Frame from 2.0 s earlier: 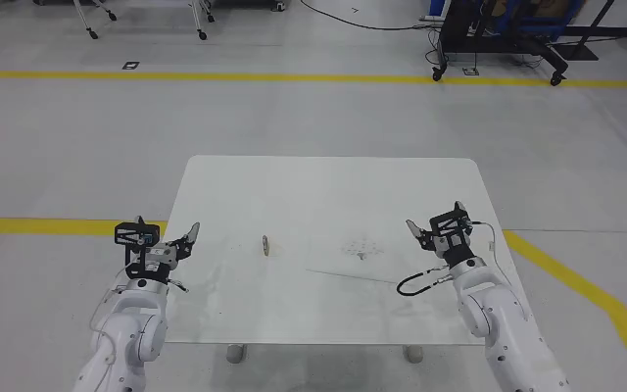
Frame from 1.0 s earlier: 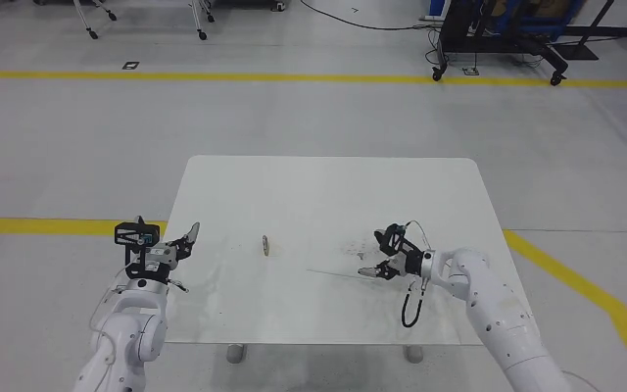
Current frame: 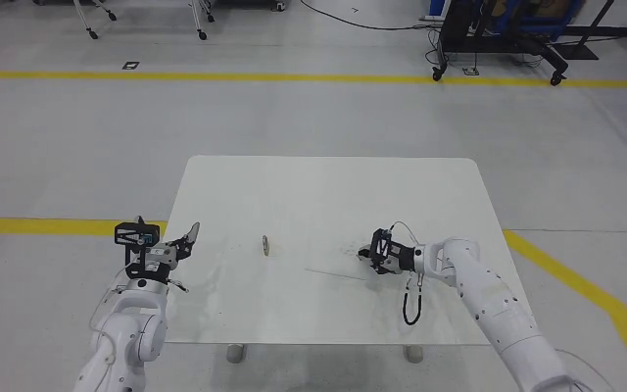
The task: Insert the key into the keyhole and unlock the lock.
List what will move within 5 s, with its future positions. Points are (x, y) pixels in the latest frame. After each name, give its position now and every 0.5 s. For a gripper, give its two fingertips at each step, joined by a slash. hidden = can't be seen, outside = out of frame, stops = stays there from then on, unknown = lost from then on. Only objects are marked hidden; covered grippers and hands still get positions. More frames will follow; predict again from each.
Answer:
small silver key: (361, 256) (358, 240) (362, 223) (362, 222) (357, 221) (344, 217) (335, 210) (324, 212) (321, 215) stops
robot's left gripper: (143, 218)/(206, 226) (143, 218)/(206, 226) (143, 218)/(206, 226) (175, 214)/(225, 221) (246, 212)/(268, 215) (301, 212)/(297, 226) (307, 213)/(292, 223) (320, 220)/(316, 225) (322, 220)/(320, 223) stops
robot's right gripper: (358, 257)/(358, 256) (358, 244)/(358, 243) (362, 221)/(362, 221) (362, 221)/(362, 221) (362, 221)/(362, 221) (350, 216)/(351, 216) (343, 199)/(343, 199) (327, 208)/(327, 208) (324, 212)/(324, 212) (323, 215)/(323, 215) (334, 221)/(324, 213)

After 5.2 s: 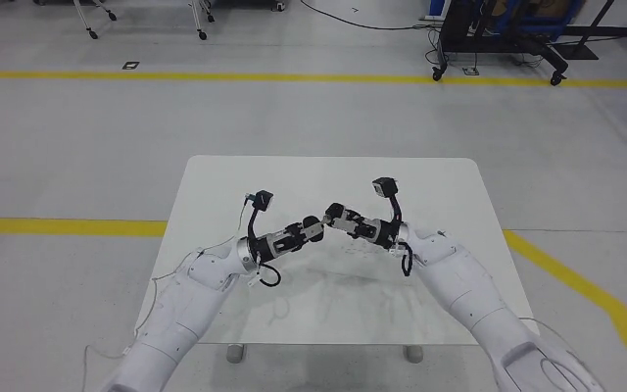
small silver key: (323, 220) (332, 246) (334, 255) (335, 257) (347, 247) (365, 230) (371, 225) stops
robot's left gripper: (324, 226)/(324, 227) (331, 255)/(331, 255) (334, 261)/(335, 262) (336, 263)/(336, 264) (330, 252)/(338, 270) (316, 231)/(334, 262) (300, 220)/(328, 248) (243, 222)/(286, 238) (261, 231)/(285, 240) (257, 237)/(279, 245) (272, 241)/(272, 241)
robot's right gripper: (334, 224)/(327, 213) (344, 251)/(348, 228) (340, 257)/(341, 244) (338, 258)/(338, 258) (345, 252)/(345, 252) (374, 226)/(374, 226) stops

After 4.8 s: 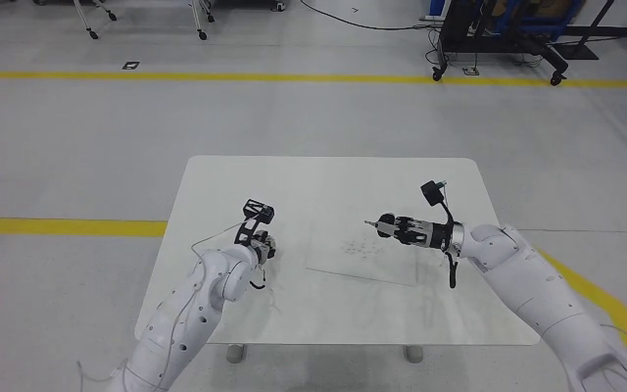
small silver key: (372, 223) (372, 223) (372, 223) (372, 223) (367, 221) (352, 214) (335, 202) (327, 202) stops
brass padlock: (268, 243) (274, 239) (272, 222) (287, 214) (299, 200) (301, 193) (303, 178) (313, 184) (314, 188) (315, 191) (316, 193)
robot's left gripper: (271, 240)/(272, 241) (275, 235)/(275, 235) (274, 215)/(274, 216) (288, 208)/(289, 208) (301, 193)/(302, 193) (305, 178)/(304, 178) (308, 170)/(308, 170) (319, 175)/(319, 175) (318, 181)/(318, 180) stops
robot's right gripper: (375, 225)/(375, 225) (375, 225)/(375, 225) (375, 225)/(375, 225) (375, 225)/(375, 225) (375, 225)/(375, 225) (354, 210)/(353, 209) (338, 204)/(338, 204) (329, 205)/(329, 205) stops

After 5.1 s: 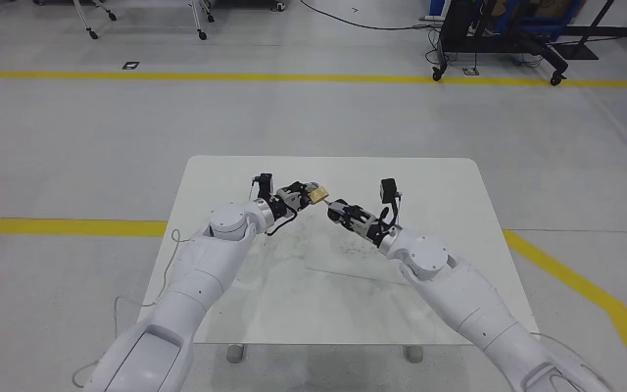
robot's right gripper: (330, 204)/(330, 204) (327, 206)/(327, 206) (329, 203)/(329, 203) (329, 195)/(330, 201) (334, 187)/(335, 213) (341, 185)/(324, 215) (330, 192)/(320, 209) (325, 198)/(321, 204) (324, 200)/(323, 200) (330, 195)/(330, 195) (333, 195)/(333, 195)

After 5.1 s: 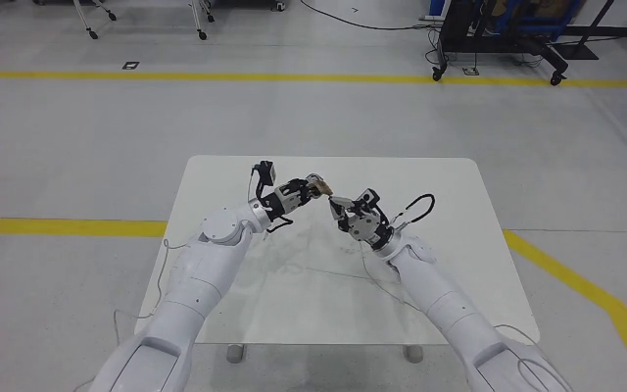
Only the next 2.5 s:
small silver key: (329, 196) (326, 201) (329, 206) (340, 224) (345, 236) (343, 238)
brass padlock: (320, 185) (320, 190) (324, 196) (336, 215) (341, 227) (337, 229)
robot's left gripper: (324, 177)/(323, 177) (324, 177)/(324, 177) (326, 181)/(326, 180) (340, 202)/(340, 202) (337, 221)/(337, 220) (318, 223)/(344, 201)
robot's right gripper: (330, 197)/(329, 197) (334, 189)/(317, 210) (348, 197)/(325, 236) (441, 192)/(397, 221) stops

